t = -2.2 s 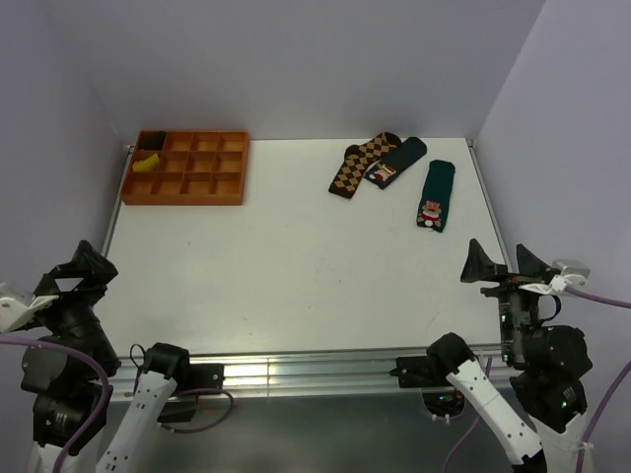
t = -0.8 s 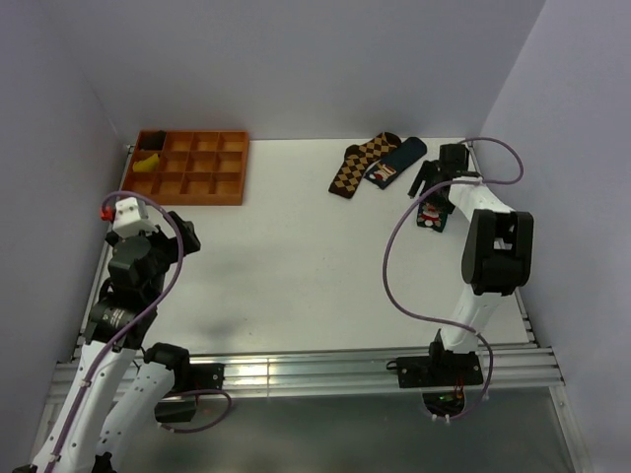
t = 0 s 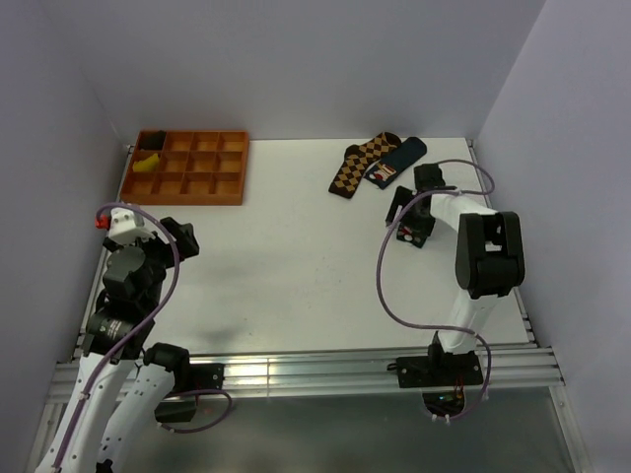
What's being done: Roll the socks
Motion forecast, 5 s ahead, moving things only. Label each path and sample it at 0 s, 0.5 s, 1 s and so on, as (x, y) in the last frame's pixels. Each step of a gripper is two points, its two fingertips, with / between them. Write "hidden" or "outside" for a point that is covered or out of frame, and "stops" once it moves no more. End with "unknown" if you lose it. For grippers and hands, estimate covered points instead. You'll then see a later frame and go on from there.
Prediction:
green sock with bear motif: (420, 211) (358, 242) (336, 250) (322, 255) (324, 258) (328, 264) (329, 266) (329, 266) (327, 263) (323, 258) (319, 253)
robot's left gripper: (153, 237)/(188, 225) (152, 238)/(187, 226) (152, 239)/(187, 227) (153, 239)/(189, 228) (157, 239)/(192, 228) (157, 239)/(193, 228) (180, 240)/(212, 229) (201, 245)/(229, 233) (202, 246)/(229, 234) (200, 246)/(228, 234) (196, 246)/(225, 233)
robot's right gripper: (388, 225)/(412, 234) (328, 261)/(355, 268) (288, 267)/(317, 272) (329, 218)/(356, 218) (333, 217)/(348, 214) (348, 229)/(363, 230) (352, 218)/(373, 219) (328, 278)/(345, 269) (321, 265)/(338, 255) (309, 251)/(326, 241) (294, 279)/(307, 265)

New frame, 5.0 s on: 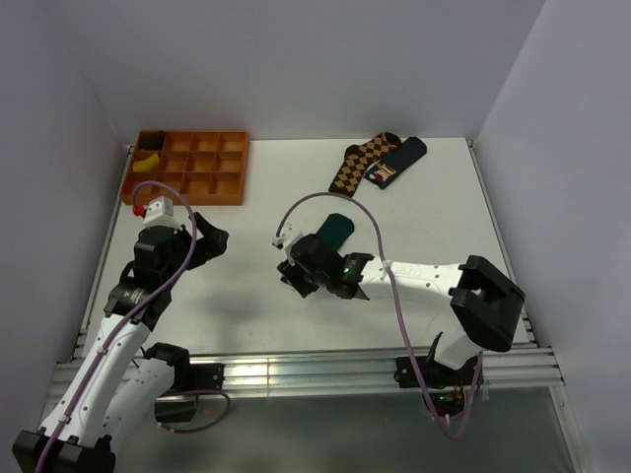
robot's left gripper: (196, 246)/(225, 233) (196, 246)/(225, 233) (196, 248)/(225, 235) (196, 249)/(225, 235) (200, 249)/(228, 237) (215, 253)/(240, 240) (247, 265)/(267, 254) (276, 270)/(283, 266) (280, 280)/(282, 279) (288, 280)/(290, 279) (290, 277)/(293, 275)
robot's right gripper: (294, 282)/(307, 268) (298, 298)/(307, 283) (296, 294)/(303, 282) (296, 290)/(299, 286) (297, 287)/(298, 286) (301, 283)/(302, 282) stops

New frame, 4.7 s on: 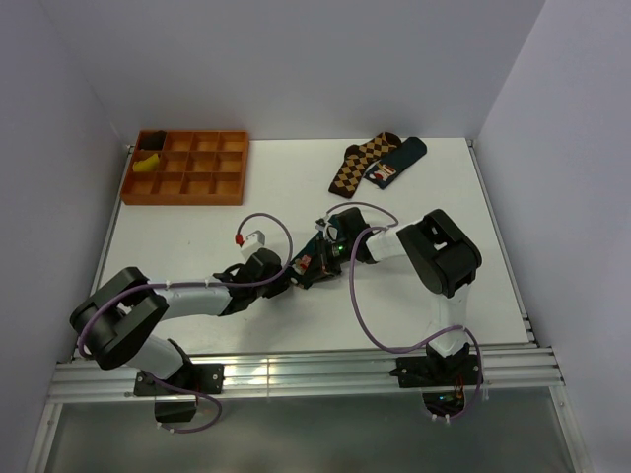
robot's left gripper: (289, 280)/(291, 279) (291, 276)/(293, 275) (292, 276)/(294, 274) (296, 272)/(298, 271) (277, 262)/(290, 254) (278, 268)/(290, 260) (283, 269)/(293, 262) (284, 269)/(293, 262) (284, 268)/(293, 262) (284, 269)/(293, 262) (285, 266)/(288, 264)

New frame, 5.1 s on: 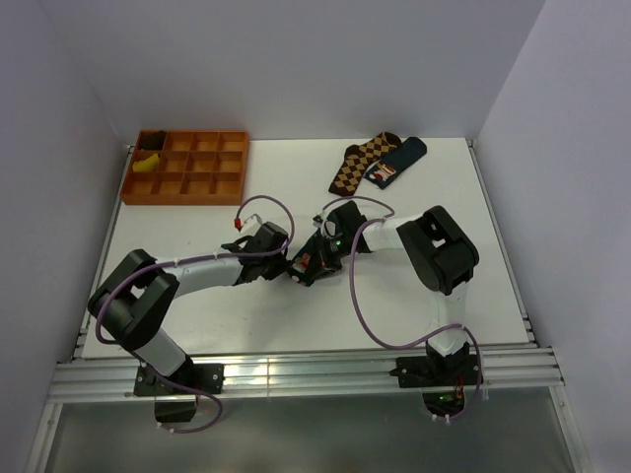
robot's left gripper: (286, 266)/(287, 265) (288, 264)/(288, 264) (287, 264)/(287, 264) (287, 263)/(287, 263) (287, 264)/(287, 264) (281, 264)/(286, 261) (272, 259)/(281, 253) (274, 263)/(283, 257) (270, 275)/(277, 270) (276, 269)/(283, 264) (278, 267)/(286, 262)
robot's right gripper: (304, 279)/(305, 279) (305, 273)/(310, 273) (306, 274)/(316, 268) (298, 274)/(309, 265) (297, 284)/(304, 277) stops

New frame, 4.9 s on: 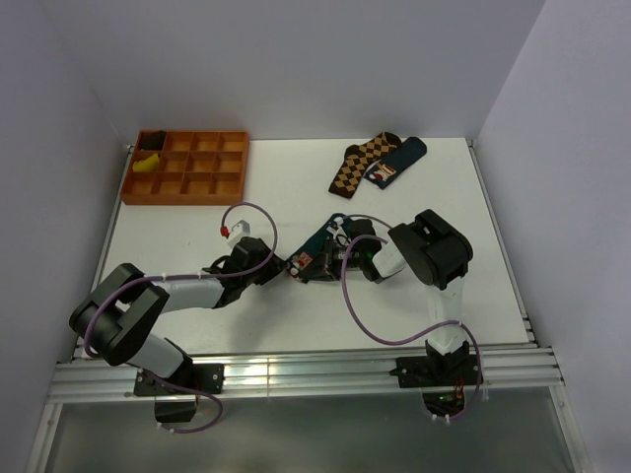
robot's left gripper: (278, 267)/(285, 262) (279, 267)/(287, 261) (280, 267)/(290, 261) (282, 268)/(291, 262) (287, 264)/(288, 263) (286, 260)/(286, 260) (287, 260)/(287, 260) (288, 260)/(288, 260) (289, 260)/(289, 260) (287, 260)/(290, 259) (270, 256)/(283, 247)
robot's right gripper: (300, 276)/(300, 276) (300, 276)/(300, 276) (300, 276)/(300, 276) (300, 275)/(300, 275) (300, 274)/(300, 274) (306, 258)/(314, 257) (298, 278)/(309, 269) (292, 282)/(302, 271) (293, 277)/(299, 271) (296, 272)/(296, 272) (299, 273)/(299, 273)

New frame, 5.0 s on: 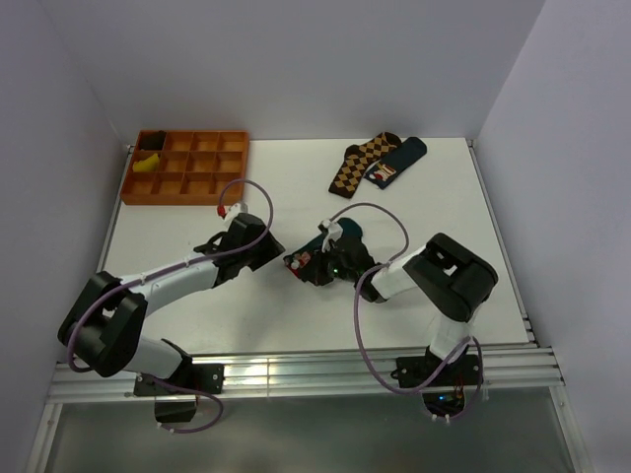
robot's left gripper: (270, 256)/(283, 248) (274, 260)/(285, 253) (282, 266)/(292, 260) (286, 269)/(296, 263) (290, 268)/(292, 267) stops
robot's right gripper: (299, 274)/(299, 274) (303, 280)/(303, 280) (303, 281)/(303, 281) (303, 280)/(303, 280) (304, 280)/(304, 280) (295, 278)/(309, 274) (295, 280)/(308, 270) (291, 290)/(301, 278) (296, 278)/(298, 276) (298, 279)/(301, 278) (296, 284)/(308, 281)

